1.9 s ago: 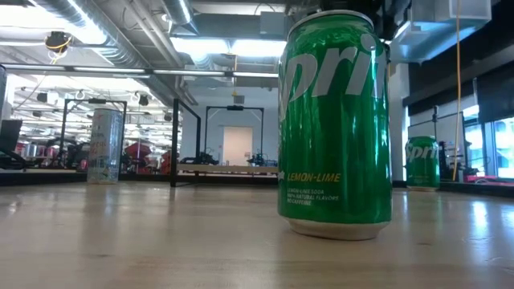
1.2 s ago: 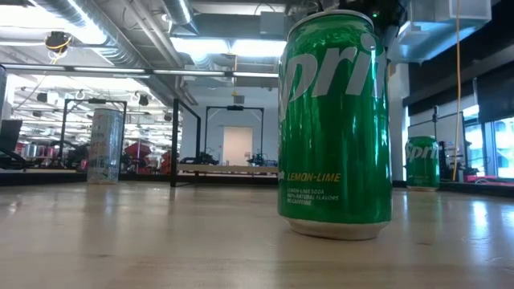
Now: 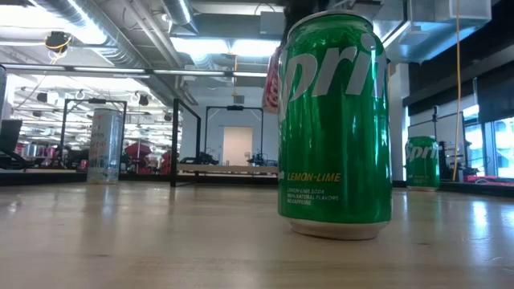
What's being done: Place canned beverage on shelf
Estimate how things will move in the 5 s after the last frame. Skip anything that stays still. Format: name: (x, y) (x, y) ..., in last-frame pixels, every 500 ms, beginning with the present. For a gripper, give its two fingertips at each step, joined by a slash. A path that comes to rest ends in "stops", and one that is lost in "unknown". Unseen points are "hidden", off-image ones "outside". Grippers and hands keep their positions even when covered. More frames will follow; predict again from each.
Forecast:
robot's left gripper: outside outside outside (136, 0)/outside outside stops
robot's right gripper: (282, 57)/(287, 62) (286, 106)/(291, 108) (290, 123)/(293, 123) (286, 121)/(290, 120) (291, 48)/(294, 62) outside/(356, 20) outside outside outside outside outside

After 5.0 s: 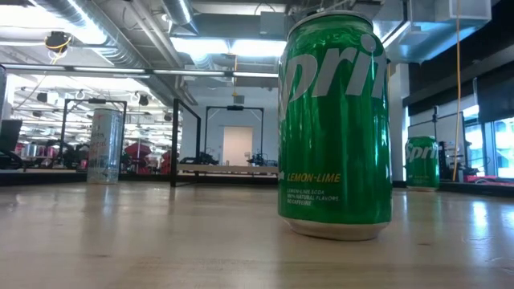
robot's right gripper: outside outside (377, 97)/(349, 98) (351, 136)/(321, 133) (357, 120)/(323, 121) (352, 49)/(345, 68) (315, 68)/(346, 85) (315, 96)/(349, 106) (316, 123)/(348, 127) (325, 105)/(337, 108) (295, 86)/(296, 86)

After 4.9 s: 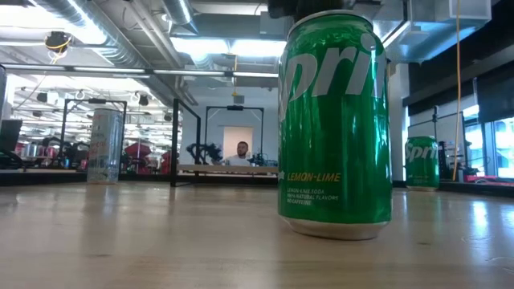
robot's left gripper: outside outside outside outside outside outside outside outside outside outside (323, 33)/outside
robot's right gripper: (299, 81)/(300, 83) (295, 106)/(294, 104) (295, 123)/(294, 120) (293, 125)/(293, 120) (295, 119)/(295, 114) (293, 120)/(292, 114) (294, 101)/(295, 96) (291, 4)/(293, 33) outside/(378, 8) outside outside

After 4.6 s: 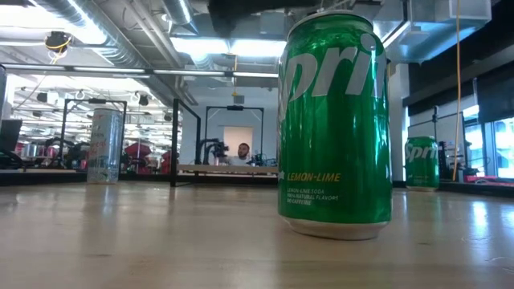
green Sprite can: (335, 125) (342, 125) (350, 125) (362, 124) (366, 123) (365, 123) (362, 128) (333, 73) (276, 45) (251, 76) (254, 112)
robot's left gripper: outside (322, 35)/outside (326, 70)/(351, 11) (340, 78)/(372, 19) (341, 81)/(378, 4) (335, 99)/(389, 13) (333, 124)/(383, 70) (333, 65)/(367, 6) (254, 34)/(267, 7) (245, 75)/(252, 60) (254, 112)/(261, 103)
robot's right gripper: outside outside outside outside outside outside outside outside (443, 14)/(433, 42) (371, 49)/(382, 60) (362, 61)/(373, 68)

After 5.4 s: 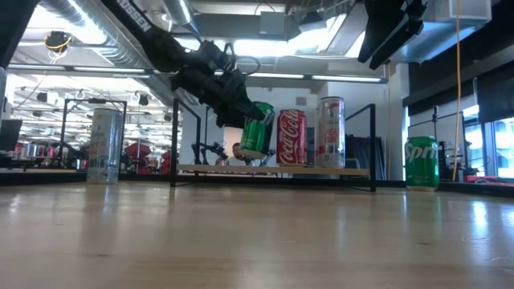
robot's left gripper: (257, 127)/(263, 118) (258, 135)/(264, 129) (259, 134)/(265, 128) (261, 134)/(267, 129) (257, 129)/(266, 122) (242, 65)/(250, 51) (233, 56)/(238, 38) stops
robot's right gripper: (361, 62)/(371, 69) (360, 62)/(371, 69) (360, 62)/(371, 69) (360, 62)/(371, 69) (360, 62)/(371, 69) (374, 74)/(389, 72) (401, 108)/(420, 99) (407, 132)/(432, 121) (393, 122)/(419, 113) (401, 137)/(430, 130) (410, 152)/(441, 145)

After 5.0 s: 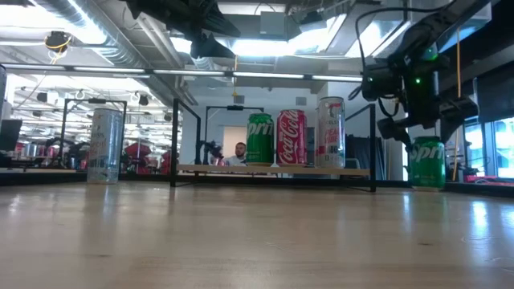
green Sprite can: (428, 164) (428, 164) (425, 163) (426, 162) (418, 160) (391, 152) (323, 136) (259, 125) (261, 136) stops
robot's left gripper: (235, 54)/(240, 35) (235, 54)/(240, 35) (235, 54)/(240, 35) (235, 54)/(240, 35) (236, 53)/(242, 30) (239, 49)/(248, 18) (195, 30)/outside (173, 9)/outside stops
robot's right gripper: (410, 152)/(441, 145) (412, 153)/(439, 147) (410, 150)/(435, 145) (413, 144)/(435, 140) (411, 141)/(429, 137) (390, 126)/(399, 130) (326, 106)/(338, 110) (255, 99)/(276, 102) (255, 115)/(274, 115) (254, 120)/(275, 120) (254, 109)/(280, 108)

